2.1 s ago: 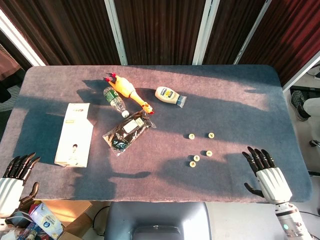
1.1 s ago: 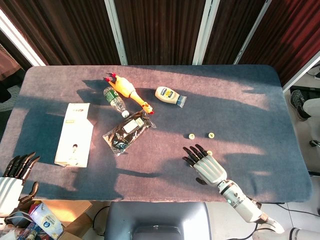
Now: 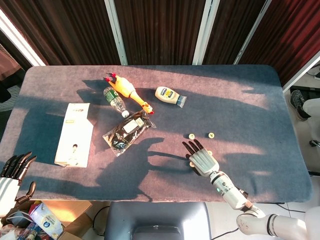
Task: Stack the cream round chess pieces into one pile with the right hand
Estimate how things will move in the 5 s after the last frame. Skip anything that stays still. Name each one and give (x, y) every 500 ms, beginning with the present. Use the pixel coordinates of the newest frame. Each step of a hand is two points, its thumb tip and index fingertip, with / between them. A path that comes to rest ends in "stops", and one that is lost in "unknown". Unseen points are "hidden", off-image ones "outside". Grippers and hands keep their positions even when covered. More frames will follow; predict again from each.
cream round chess piece: (193, 164) (193, 163) (195, 159) stops
cream round chess piece: (209, 154) (209, 154) hidden hidden hidden (209, 154) (209, 154) (207, 154) (199, 156) stops
right robot hand: (193, 168)/(187, 157) (193, 166)/(189, 158) (196, 163)/(192, 155) (197, 162)/(193, 153) (200, 160)/(195, 150) (210, 158)/(205, 147) (210, 158)/(207, 149) (207, 158)/(205, 149) (200, 160)/(197, 152) (198, 161)/(195, 151) (199, 154)/(195, 142)

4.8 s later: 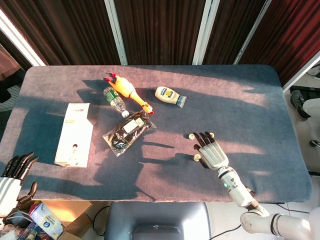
cream round chess piece: (191, 136) (191, 136) (191, 136) (191, 136) (192, 141) (195, 148) (198, 155) stops
right robot hand: (199, 160)/(195, 148) (199, 143)/(196, 130) (195, 141)/(192, 130) (193, 140)/(190, 131) (193, 146)/(191, 137) (196, 153)/(194, 144) (199, 159)/(197, 151) (198, 160)/(195, 151) (202, 156)/(197, 144) (211, 141)/(208, 129) (210, 139)/(208, 128)

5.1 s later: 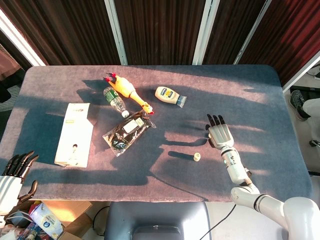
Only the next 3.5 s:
cream round chess piece: (211, 136) (211, 136) (209, 136) (203, 141) (199, 153) (197, 155) stops
right robot hand: (210, 140)/(207, 128) (213, 140)/(210, 131) (210, 140)/(209, 131) (204, 146)/(202, 137) (201, 157)/(198, 148) (200, 158)/(196, 149) (202, 157)/(196, 146) (234, 165)/(232, 141)

